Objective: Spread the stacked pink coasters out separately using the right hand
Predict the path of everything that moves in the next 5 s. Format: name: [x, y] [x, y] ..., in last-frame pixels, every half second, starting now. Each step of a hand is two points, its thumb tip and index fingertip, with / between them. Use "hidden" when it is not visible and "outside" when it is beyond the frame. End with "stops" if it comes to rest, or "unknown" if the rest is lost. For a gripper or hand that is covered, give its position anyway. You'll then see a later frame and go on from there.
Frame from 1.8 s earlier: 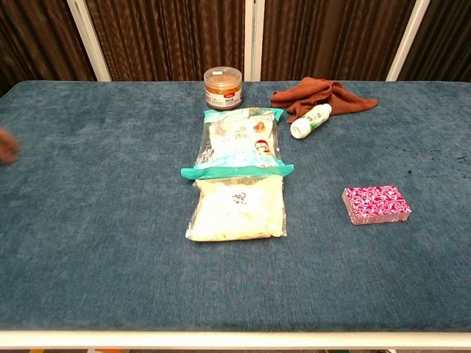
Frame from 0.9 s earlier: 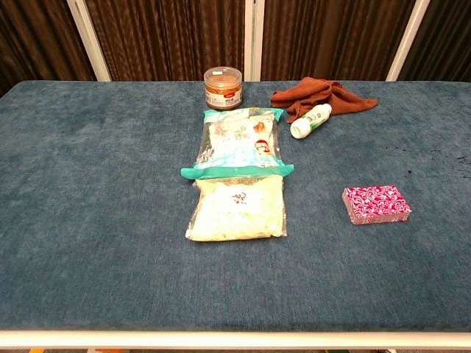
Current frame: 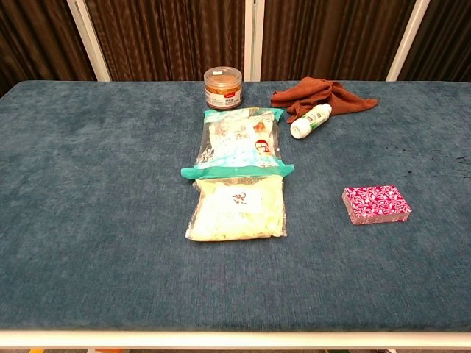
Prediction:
thick stack of pink patterned coasters: [376, 203] [376, 203] [376, 203] [376, 203] [376, 203] [376, 203] [375, 203] [376, 199] [380, 188] [374, 162] [361, 160]
right silver and black robot hand: outside [462, 227]/[414, 163] [424, 221]/[385, 167] [390, 215]/[358, 171] [389, 221]/[358, 179] [386, 221]/[358, 182] [383, 220]/[357, 185] [383, 217]/[358, 183] [385, 206]/[363, 172] [379, 179]/[359, 148] [365, 174]/[347, 146]

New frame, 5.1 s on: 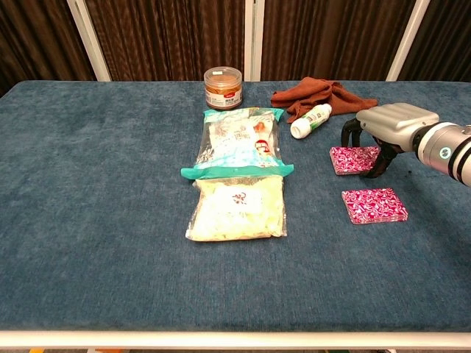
thin stack of pink patterned coasters: [375, 205] [375, 205] [375, 205] [375, 205] [374, 205] [373, 204] [373, 204] [374, 203] [380, 196] [408, 185] [455, 193]
right silver and black robot hand: [362, 174]/[344, 147] [374, 173]/[350, 139] [395, 190]/[367, 154] [400, 213]/[368, 179] [385, 218]/[352, 184] [381, 221]/[350, 188] [379, 221]/[351, 190] [379, 219]/[353, 189] [385, 212]/[359, 181] [410, 201]/[388, 169] [458, 208]/[436, 177]

